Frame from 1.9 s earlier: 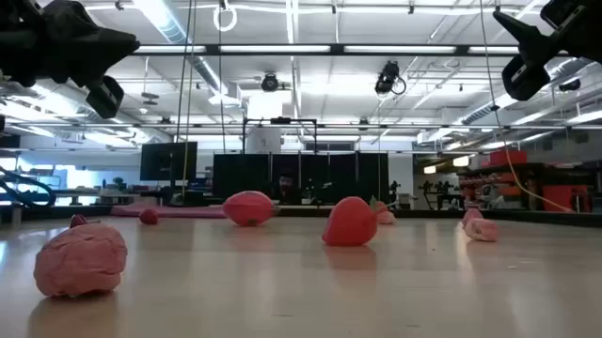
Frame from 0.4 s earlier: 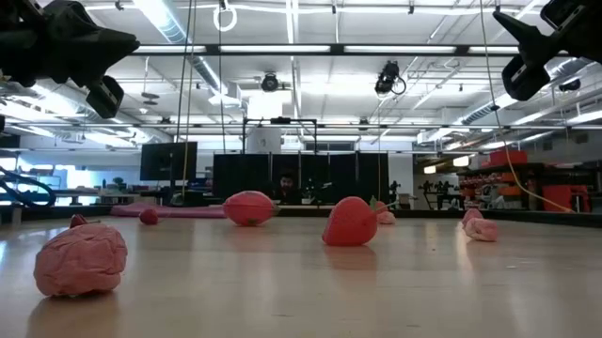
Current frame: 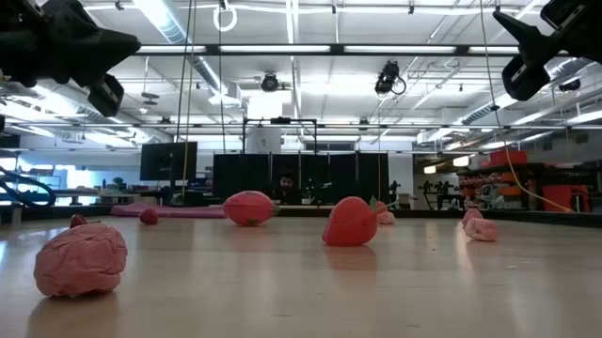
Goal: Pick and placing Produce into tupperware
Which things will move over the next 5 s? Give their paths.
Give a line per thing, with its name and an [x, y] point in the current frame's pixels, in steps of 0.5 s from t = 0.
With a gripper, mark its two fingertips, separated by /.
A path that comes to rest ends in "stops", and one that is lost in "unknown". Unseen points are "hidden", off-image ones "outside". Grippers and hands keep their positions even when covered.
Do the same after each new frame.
robot's left gripper: [139, 48]/[136, 43] [142, 46]/[140, 44] [142, 50]/[140, 47] [140, 1]/outside outside [144, 6]/[143, 4] stops
robot's right gripper: outside/[496, 12] outside/[496, 12] outside/[493, 8] outside outside outside [355, 96]/[364, 101] [444, 184]/[460, 183] [463, 216]/[481, 213] [459, 214]/[477, 209] [455, 213]/[472, 208]

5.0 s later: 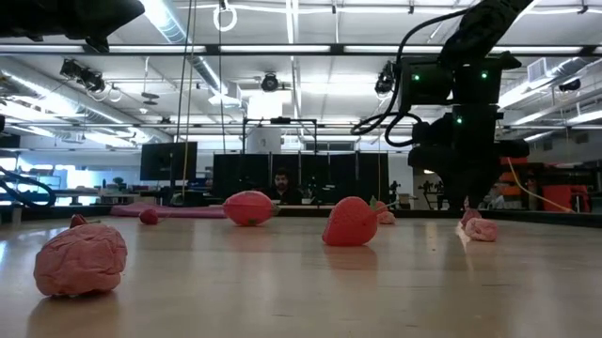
robot's left gripper: [144, 7]/[143, 4] [144, 7]/[143, 4] [144, 6]/[143, 4] [144, 6]/[143, 5] [144, 6]/[143, 4] [144, 6]/[143, 4] outside outside stops
robot's right gripper: [455, 213]/[472, 208] [452, 223]/[471, 220] [455, 222]/[467, 220] [456, 217]/[459, 216] [475, 119]/[480, 120] outside outside outside [535, 78]/[557, 93] [434, 143]/[439, 145] [472, 208]/[475, 207]

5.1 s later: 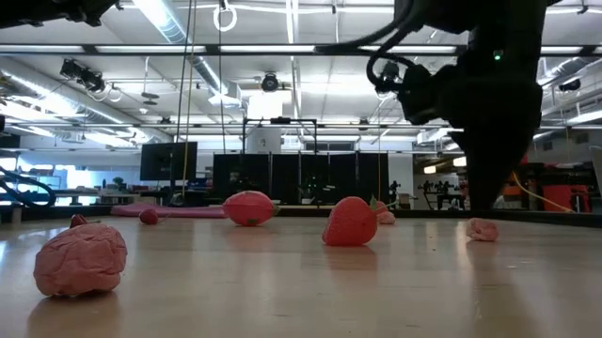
wrinkled pale pink produce: [482, 230] [482, 230] [501, 187] [571, 95] hidden hidden hidden hidden hidden hidden hidden
robot's right gripper: [477, 217]/[480, 215] [476, 246]/[481, 238] [490, 203]/[493, 204] outside outside outside [483, 86]/[503, 97] [398, 148]/[411, 147] [383, 218]/[393, 213] [375, 219]/[385, 214] [365, 218]/[375, 214]

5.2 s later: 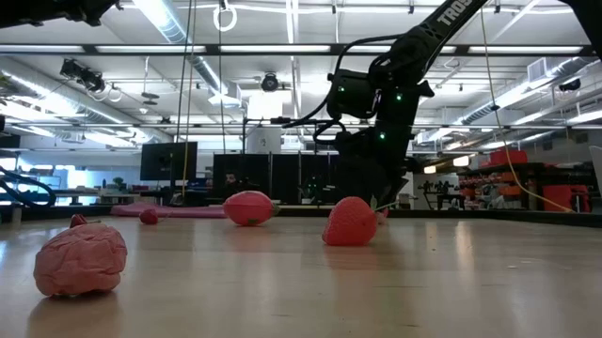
wrinkled pale pink produce: [377, 218] [380, 189] [487, 128] [592, 85] hidden hidden hidden hidden hidden hidden hidden
robot's left gripper: outside outside outside outside outside outside outside [136, 52]/[136, 49] [144, 120]/[146, 120] [156, 156]/[166, 157] [145, 195]/[150, 202]
robot's right gripper: [367, 218]/[374, 216] [367, 205]/[368, 204] [437, 103]/[437, 103] outside outside outside [532, 74]/[547, 78] [417, 13]/[427, 19] stops

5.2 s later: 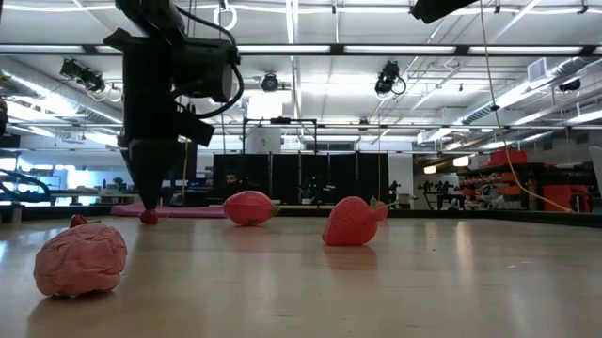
dark red cherry: [149, 217] [149, 217] [154, 217] [159, 218] [161, 218] [166, 218] [240, 139] [392, 44] hidden hidden hidden
robot's left gripper: [148, 203]/[152, 212] [148, 206]/[152, 214] [151, 209]/[155, 216] [158, 216]/[163, 224] [163, 216]/[167, 224] [168, 219]/[169, 221] [235, 156]/[235, 156] [388, 8]/[389, 7] outside outside outside
robot's right gripper: [416, 17]/[424, 21] [415, 17]/[424, 21] [416, 18]/[425, 23] [416, 18]/[425, 23] [416, 19]/[425, 24] [416, 19]/[425, 24] outside/[414, 1] outside outside outside outside

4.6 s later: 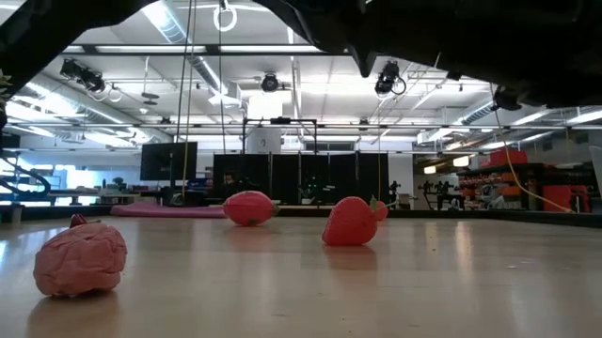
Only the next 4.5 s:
robot's left gripper: outside outside outside outside [453, 106]/[455, 92] [201, 148]/[177, 139] [121, 107]/[106, 106] [85, 168]/[70, 167] [88, 201]/[67, 203] [96, 197]/[75, 198]

